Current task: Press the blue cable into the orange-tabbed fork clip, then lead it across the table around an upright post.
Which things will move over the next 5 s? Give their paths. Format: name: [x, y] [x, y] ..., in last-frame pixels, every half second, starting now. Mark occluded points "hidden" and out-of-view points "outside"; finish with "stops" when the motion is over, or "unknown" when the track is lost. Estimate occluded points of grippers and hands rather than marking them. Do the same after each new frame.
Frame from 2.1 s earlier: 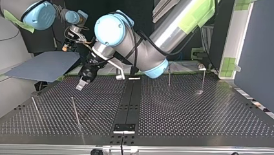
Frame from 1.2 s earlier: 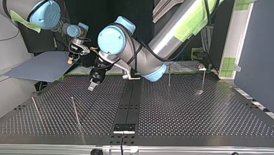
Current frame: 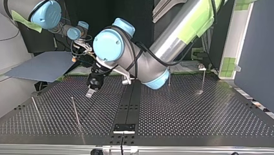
blue cable: [126, 70] [126, 70] [126, 70] [126, 70] [126, 71] [125, 73] [123, 74] [121, 75] [117, 76] [113, 77] [106, 80]
robot's left gripper: [90, 92] [99, 93] [99, 92] [100, 89] [101, 90] [101, 89] [101, 89] [101, 89] [102, 89] [101, 86] [90, 75]
robot's right gripper: [76, 59] [76, 59] [76, 59] [76, 60] [77, 65] [76, 72] [71, 77] [66, 82] [58, 83] [47, 87] [34, 91]

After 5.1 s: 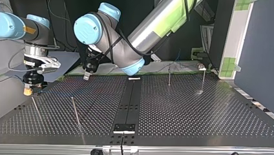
blue cable: [104, 80] [106, 79] [106, 80] [107, 79] [110, 79] [110, 78] [110, 77] [110, 77] [110, 77] [110, 78] [110, 80]
robot's left gripper: [88, 75] [83, 79] [76, 77] [70, 81] [73, 83] [80, 84] [73, 65] [86, 72] [97, 83] [96, 90] [98, 93]
robot's right gripper: [32, 91] [35, 89] [34, 89] [38, 89] [45, 87] [49, 86] stops

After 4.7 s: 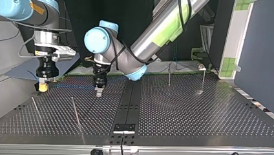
blue cable: [110, 79] [110, 81] [110, 86] [109, 95] [108, 100] [106, 104] [106, 105] [107, 102] [107, 103] [104, 106] [102, 107]
robot's left gripper: [98, 93] [98, 93] [97, 95] [97, 106] [98, 109] [97, 114] [94, 114] [98, 106] [99, 107] [101, 107] [101, 108]
robot's right gripper: [47, 86] [47, 86] [48, 87] [43, 92] [37, 101] [32, 108] [36, 106] [37, 102] [49, 93] [59, 86] [64, 81]

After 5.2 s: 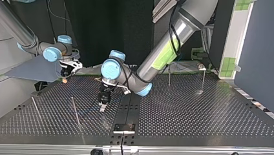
blue cable: [101, 107] [99, 108] [98, 109] [97, 108] [96, 107] [96, 106] stops
robot's left gripper: [102, 108] [103, 108] [105, 108] [106, 107] [107, 104] [108, 103] [115, 100] [119, 96] [119, 94] [111, 89] [96, 84]
robot's right gripper: [67, 79] [71, 74] [72, 70] [73, 66] [77, 60] stops

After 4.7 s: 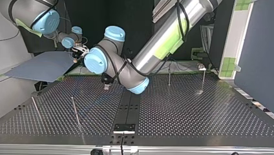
robot's left gripper: [107, 85] [90, 83] [85, 79] [84, 86] [80, 89] [86, 93] [92, 96] [93, 96] [94, 96] [95, 97] [95, 95]

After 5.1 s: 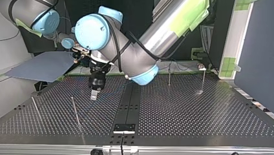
robot's left gripper: [95, 95] [87, 92] [92, 87] [100, 81] [112, 79] [122, 79] [125, 72] [130, 66] [134, 59] [138, 52] [142, 45]

